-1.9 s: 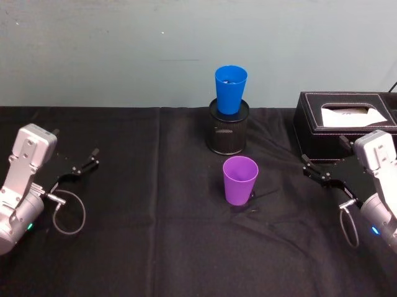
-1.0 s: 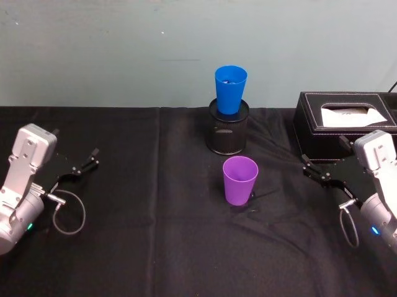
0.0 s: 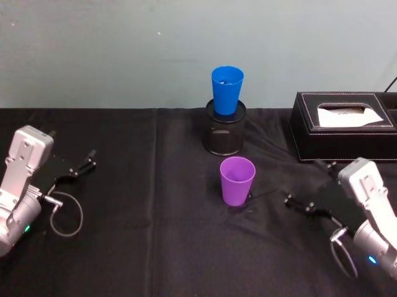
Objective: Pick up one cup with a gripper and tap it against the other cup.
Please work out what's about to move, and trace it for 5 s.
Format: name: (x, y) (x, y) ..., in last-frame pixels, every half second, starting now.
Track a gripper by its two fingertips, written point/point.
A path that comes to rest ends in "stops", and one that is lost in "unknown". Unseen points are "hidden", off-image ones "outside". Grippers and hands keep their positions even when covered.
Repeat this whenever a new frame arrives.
purple plastic cup: (237, 180) (237, 180) (237, 180) (236, 179) (237, 173) (242, 146) (241, 132) stops
robot's right gripper: (281, 191)/(313, 165) (237, 205)/(265, 179) (226, 193)/(255, 171) (221, 184)/(244, 168) (223, 174)/(245, 159) (227, 146)/(250, 134) (226, 133)/(248, 122) stops

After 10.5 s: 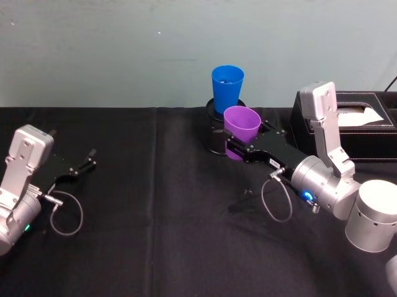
purple plastic cup: (241, 132) (241, 132) (240, 132) (238, 124) (236, 113) (236, 107) stops
blue plastic cup: (227, 89) (227, 89) (227, 89) (227, 89) (226, 86) (224, 81) stops
robot's right gripper: (226, 133)/(249, 121) (226, 133)/(249, 121) (225, 133)/(248, 122) (223, 123)/(245, 113) (223, 111)/(245, 103) (222, 105)/(244, 97) stops

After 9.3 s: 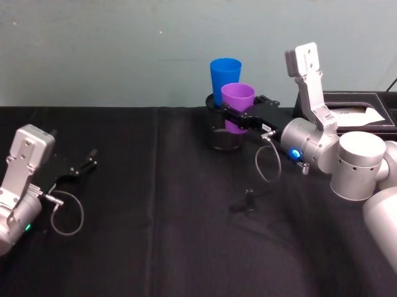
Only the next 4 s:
purple plastic cup: (238, 107) (237, 107) (236, 107) (236, 107) (236, 107) (235, 129) (230, 163) (227, 177) (226, 180)
robot's right gripper: (223, 106)/(245, 97) (223, 106)/(245, 97) (223, 106)/(245, 97) (223, 106)/(245, 97) (223, 106)/(245, 97) (222, 126)/(244, 116) (217, 164)/(240, 152) (211, 183)/(233, 169) (230, 154)/(264, 138)

